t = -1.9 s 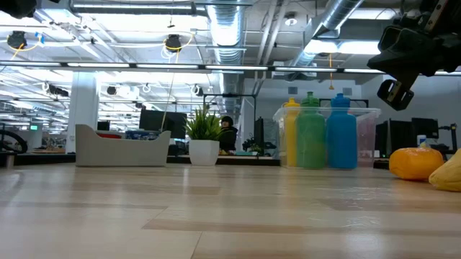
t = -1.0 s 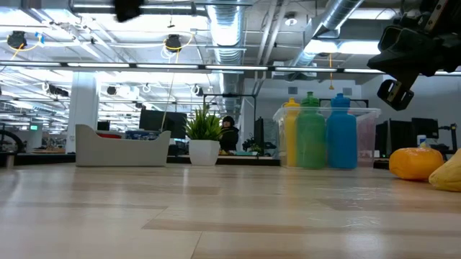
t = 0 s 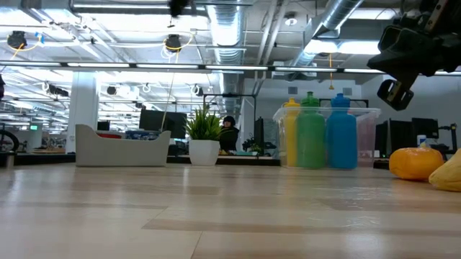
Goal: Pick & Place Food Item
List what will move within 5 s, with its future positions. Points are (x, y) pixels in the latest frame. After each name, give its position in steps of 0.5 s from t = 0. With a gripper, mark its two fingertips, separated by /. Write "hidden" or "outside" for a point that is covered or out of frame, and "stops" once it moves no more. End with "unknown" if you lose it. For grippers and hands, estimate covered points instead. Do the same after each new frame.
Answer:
orange fruit: (416, 164) (416, 164) (416, 164) (416, 164) (416, 164) (381, 128) (323, 68) (265, 8) (245, 6) (233, 6) (230, 5)
robot's left gripper: outside outside outside outside outside outside outside outside (222, 19)/outside (227, 18)/outside (230, 21)/outside
robot's right gripper: (368, 65)/(368, 66) (365, 68)/(364, 68) (360, 48)/(360, 50) (386, 36)/(364, 53) (435, 114)/(382, 117) (441, 179)/(393, 181) (383, 159)/(362, 160) outside/(251, 11) outside/(229, 1) outside/(219, 12) outside/(218, 4)

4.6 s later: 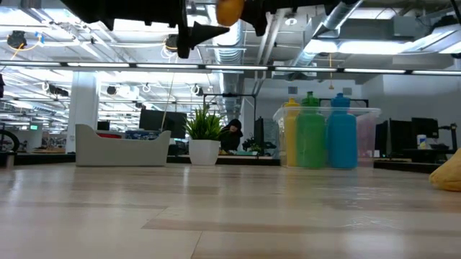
orange fruit: (230, 6) (230, 5) (229, 4) (215, 1) hidden hidden hidden hidden hidden hidden hidden
robot's left gripper: (229, 19)/outside (231, 19)/outside (231, 15)/outside (215, 5)/outside outside outside outside outside outside outside outside
robot's right gripper: outside/(219, 8) outside/(218, 4) outside/(218, 3) outside outside outside outside outside/(312, 18) (459, 91)/(433, 113) outside/(450, 136) outside

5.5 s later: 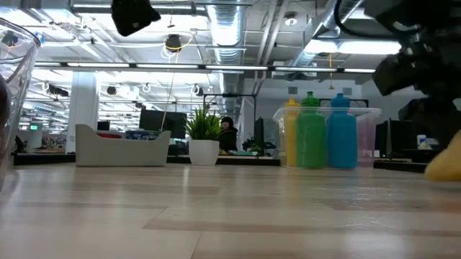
yellow-tan food item: (451, 160) (358, 40) (311, 5) (298, 2) (290, 2) (282, 1) (274, 1) (274, 0) (274, 0) (274, 1) hidden
robot's left gripper: (158, 7)/outside outside (257, 1)/outside (269, 4)/outside outside (269, 6)/outside outside outside outside outside outside
robot's right gripper: outside (354, 20)/(343, 55) outside outside/(274, 12) outside/(272, 0) outside outside outside outside outside outside

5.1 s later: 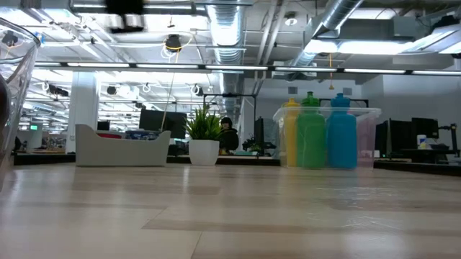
robot's right gripper: outside outside outside outside outside outside/(321, 1) outside outside outside outside (356, 22)/(356, 22)

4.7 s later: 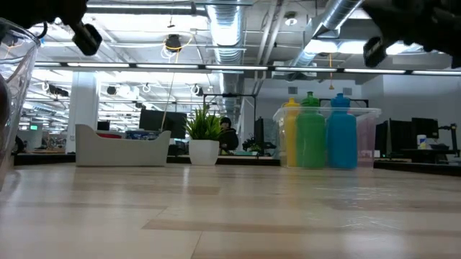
robot's left gripper: outside outside outside outside outside outside outside (116, 1)/(116, 1) (118, 12)/(118, 12) stops
robot's right gripper: (361, 5)/(361, 5) (358, 6)/(358, 6) outside (362, 14)/(362, 14) (363, 20)/(363, 20) (357, 34)/(357, 34) outside (377, 41)/(377, 41) (372, 55)/(372, 55) stops

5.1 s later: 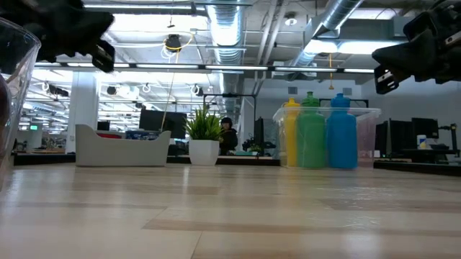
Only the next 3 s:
robot's left gripper: (113, 8)/(113, 8) (100, 35)/(100, 35) (102, 25)/(102, 25) stops

